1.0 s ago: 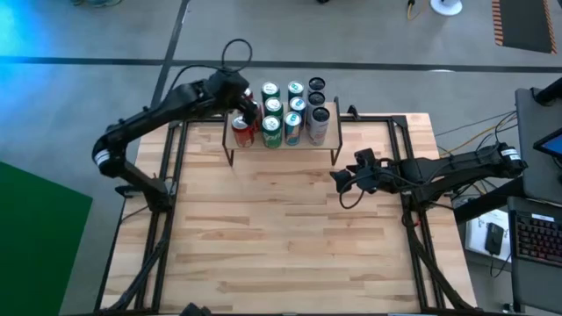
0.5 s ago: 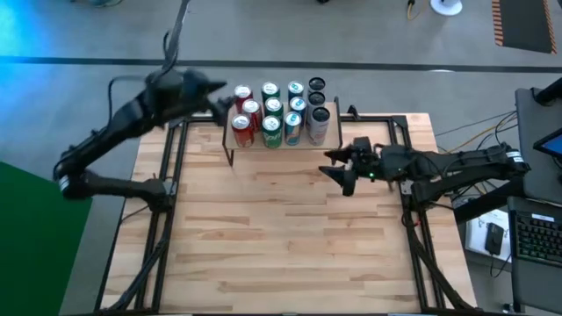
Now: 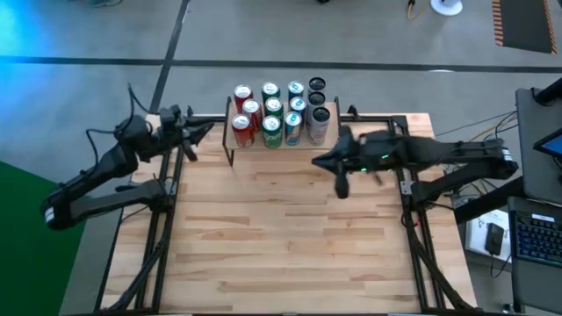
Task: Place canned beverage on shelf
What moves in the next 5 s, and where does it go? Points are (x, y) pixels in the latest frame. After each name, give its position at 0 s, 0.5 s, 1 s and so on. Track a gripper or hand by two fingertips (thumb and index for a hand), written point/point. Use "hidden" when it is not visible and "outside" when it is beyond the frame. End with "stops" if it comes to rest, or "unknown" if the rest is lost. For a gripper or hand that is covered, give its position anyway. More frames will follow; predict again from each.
human hand: outside outside outside outside outside outside outside outside (213, 27)/(210, 32) (275, 42)/(272, 47) (349, 50)/(345, 55)
robot's left gripper: (214, 119)/(215, 122) (209, 154)/(209, 154) (208, 160)/(208, 160) (214, 168)/(214, 168) (218, 170)/(218, 170) (219, 177)/(219, 177) (220, 179)/(220, 179) (219, 178)/(219, 178) (219, 189)/(219, 189) stops
robot's right gripper: (311, 162)/(311, 162) (344, 165)/(344, 165) (361, 176)/(361, 176) (374, 176)/(374, 176) (364, 183)/(364, 183) (360, 189)/(360, 189) (358, 188)/(358, 188) (358, 189)/(358, 188) (355, 193)/(355, 193) stops

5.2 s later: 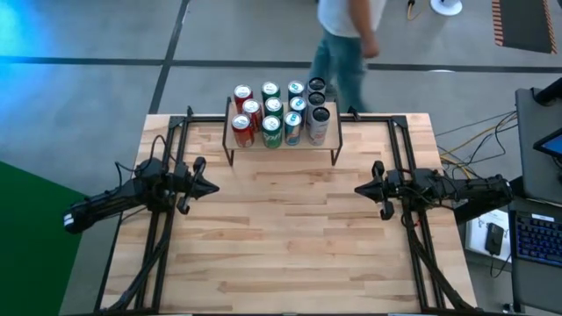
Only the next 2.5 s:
human hand: (378, 52)/(374, 57) (456, 79)/(448, 84) outside outside outside outside

